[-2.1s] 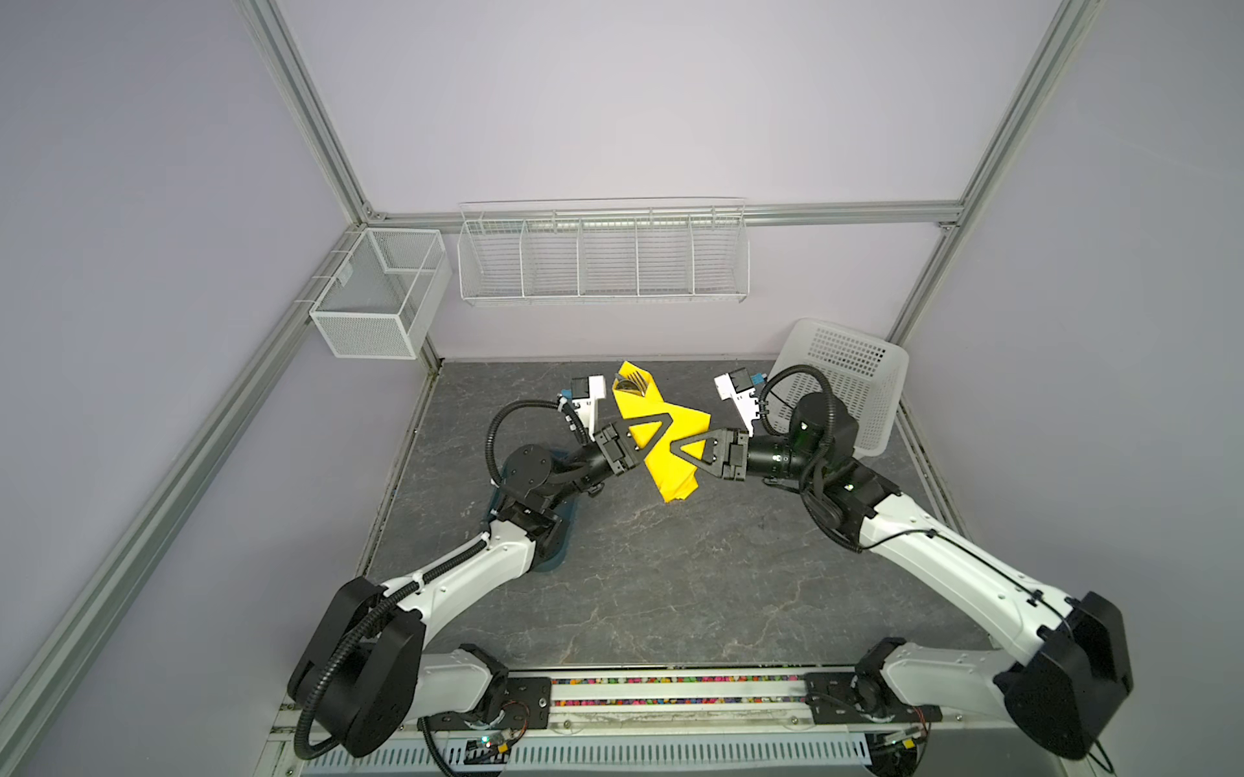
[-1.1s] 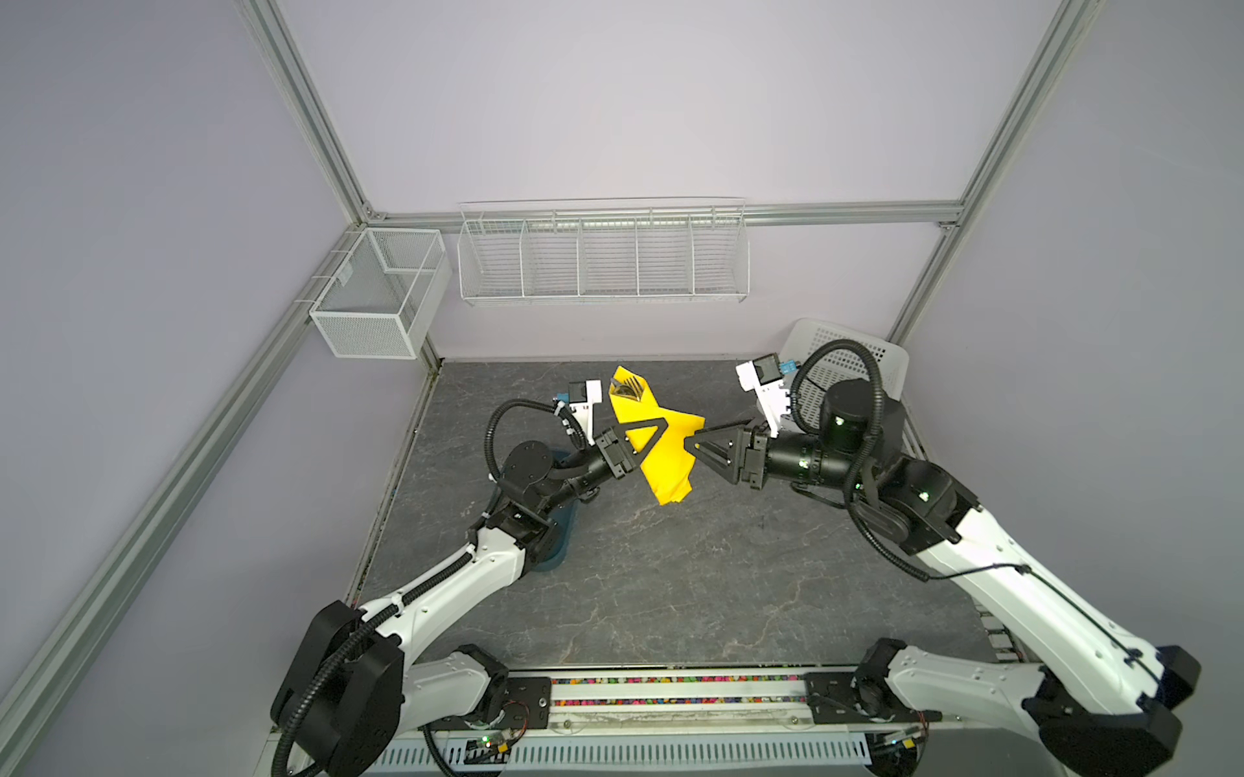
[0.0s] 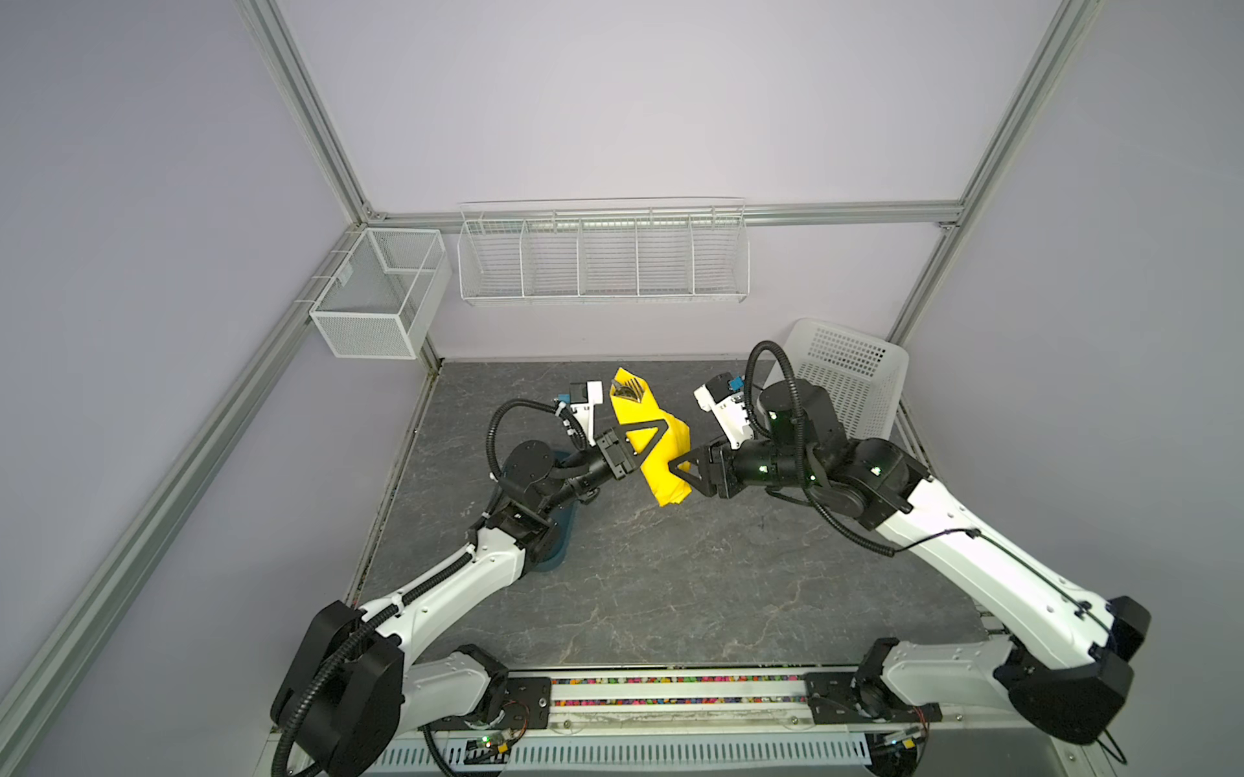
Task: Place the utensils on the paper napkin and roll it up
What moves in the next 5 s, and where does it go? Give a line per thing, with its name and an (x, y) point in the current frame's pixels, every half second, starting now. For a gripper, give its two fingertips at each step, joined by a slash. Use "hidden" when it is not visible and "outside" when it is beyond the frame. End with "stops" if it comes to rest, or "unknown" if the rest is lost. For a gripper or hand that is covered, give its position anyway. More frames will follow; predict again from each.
right gripper: (669, 464)/(682, 455) (674, 477)/(686, 465) (681, 486)/(694, 472) (690, 473)/(708, 459) (658, 469)/(677, 455) (655, 473)/(670, 464) (655, 478)/(666, 471) (655, 480)/(663, 476) stops

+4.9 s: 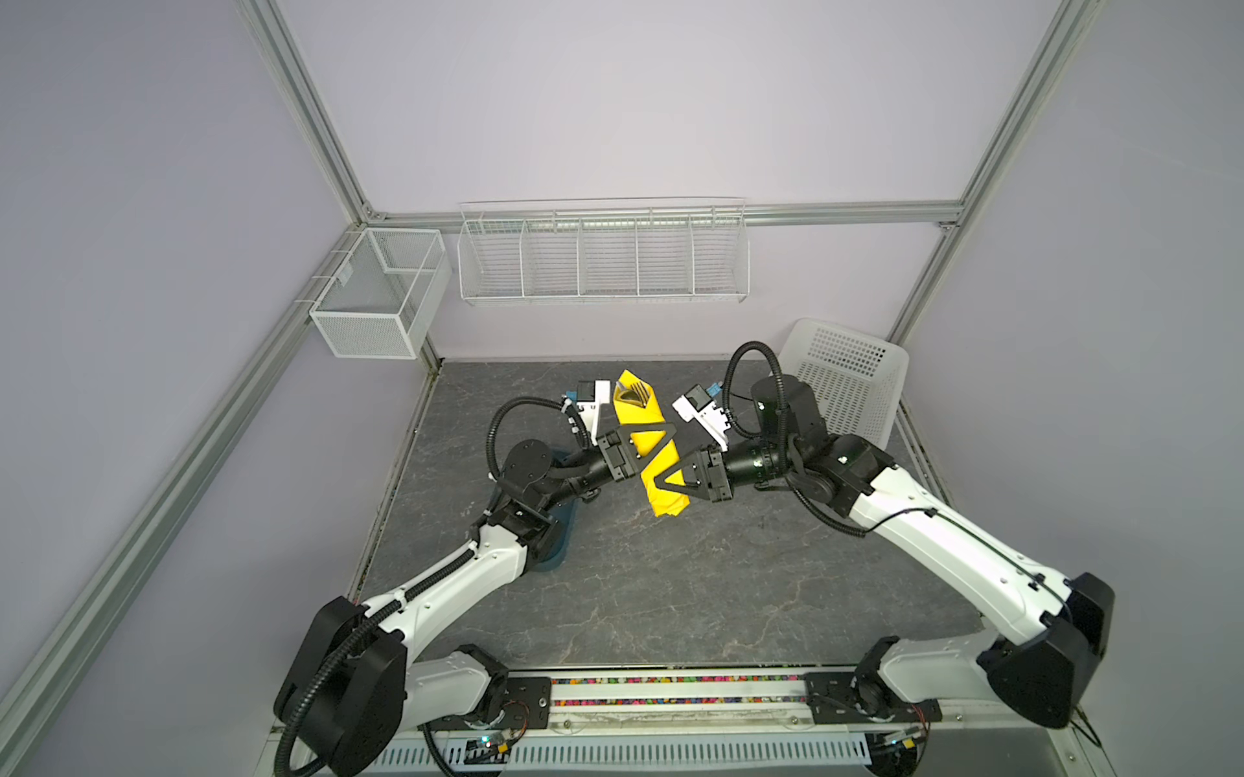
white perforated plastic basket: (834, 388) (834, 388) (834, 388) (834, 388) (834, 388) (834, 388) (834, 388) (834, 388) (834, 388) (820, 412) (777, 458)
left gripper: (673, 427)/(669, 435) (674, 428)/(671, 436) (675, 429)/(671, 437) (676, 430)/(673, 437) (676, 431)/(673, 439) (667, 434)/(663, 442) (661, 437)/(657, 445) (651, 439)/(647, 447) stops
right gripper: (653, 482)/(659, 480) (654, 480)/(660, 478) (657, 479)/(663, 477) (664, 474)/(670, 472) (691, 464)/(695, 454) (771, 453)/(768, 440) (785, 427)/(785, 416) (766, 402)/(776, 388) (746, 400)/(754, 392) (721, 437)/(729, 435) (684, 509)/(692, 509)

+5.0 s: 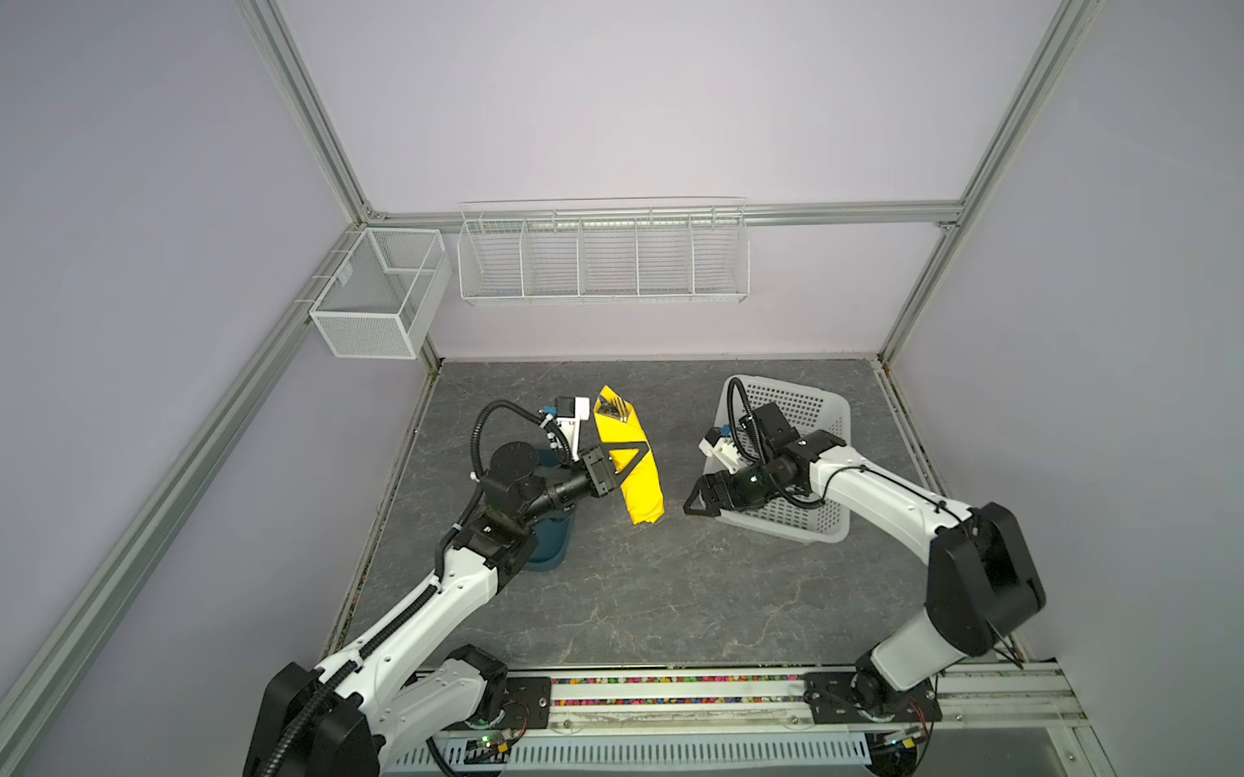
yellow napkin roll with utensils: (630, 455) (630, 456) (626, 456) (624, 456) (628, 457) (657, 462) (683, 468) (703, 477) (708, 489) stops
white perforated plastic basket: (777, 458) (777, 458) (759, 464) (735, 477) (718, 486) (715, 486) (698, 488) (682, 490) stops
left gripper: (647, 445)/(643, 453) (647, 447)/(643, 455) (643, 447)/(639, 455) (641, 447)/(638, 455) (645, 447)/(641, 455) (673, 452)/(670, 460) (698, 459)/(695, 466) (717, 469)/(713, 475) (722, 480)/(716, 485) stops
right gripper: (684, 509)/(692, 509) (704, 453)/(709, 455) (673, 494)/(679, 493) (657, 529)/(663, 523) (689, 505)/(697, 499) (761, 467)/(770, 457) (737, 476)/(745, 471) (747, 478)/(754, 473) (755, 484)/(762, 479) stops

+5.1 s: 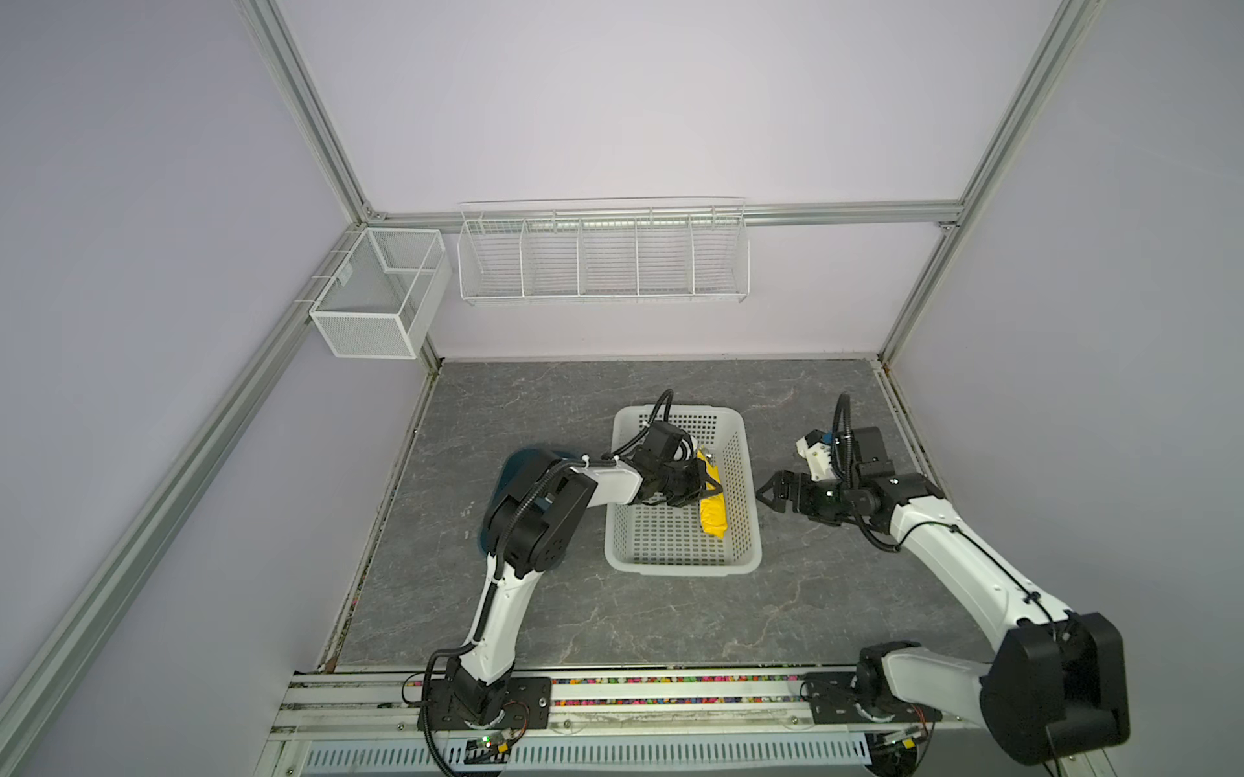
left gripper: (723, 488)/(717, 491) (726, 484)/(720, 486) (728, 480)/(720, 477) (729, 478)/(717, 468) (717, 488)/(708, 474) (711, 496)/(703, 479) (715, 497)/(706, 481) (716, 493)/(707, 479) (698, 484)/(696, 468) (643, 495)/(643, 460) (582, 499)/(574, 460)
right gripper: (756, 491)/(764, 486) (756, 493)/(764, 486) (756, 493)/(764, 486) (756, 493)/(764, 486) (757, 495)/(765, 486) (758, 495)/(766, 486) (759, 495)/(767, 486) (764, 494)/(771, 485) (799, 497)/(797, 474) (824, 497)/(832, 472) (818, 504)/(821, 478)

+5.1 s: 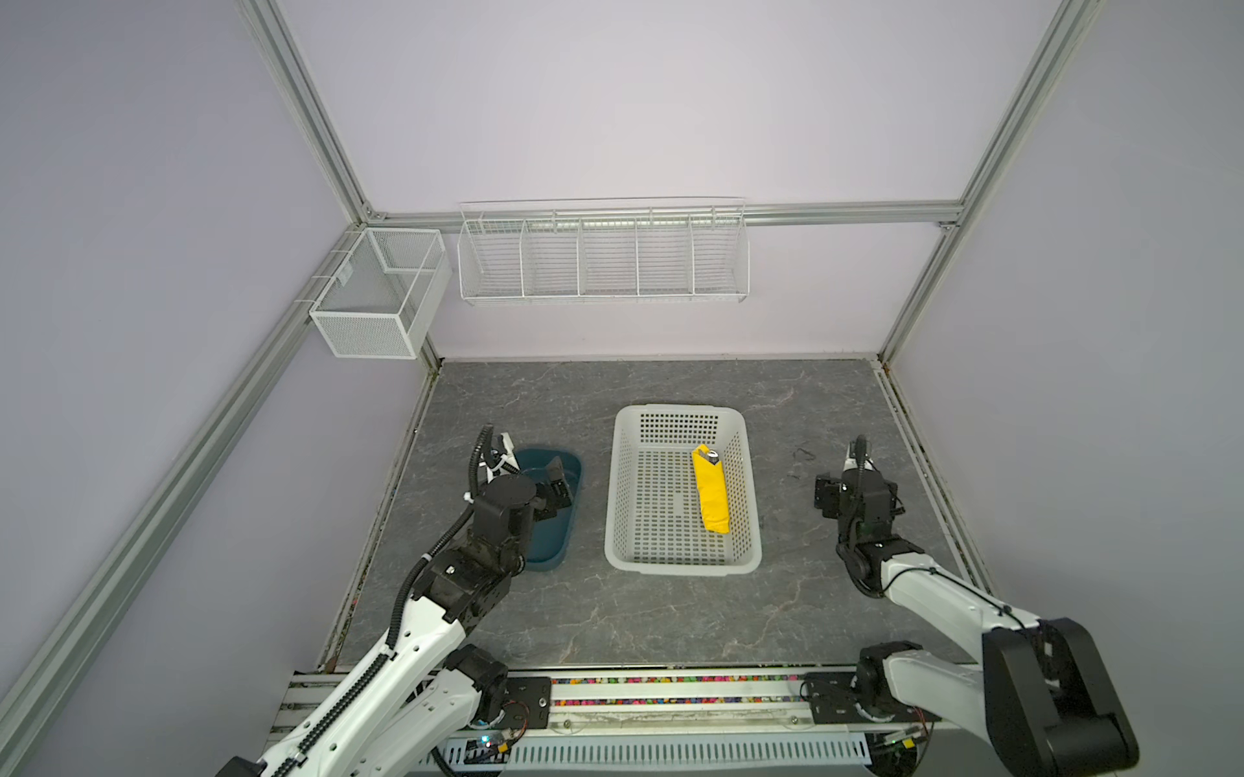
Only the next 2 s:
left gripper: (570, 499)/(560, 460) (560, 503)/(546, 468) (546, 497)/(535, 469) (533, 491)/(523, 469) (519, 486)/(511, 470)

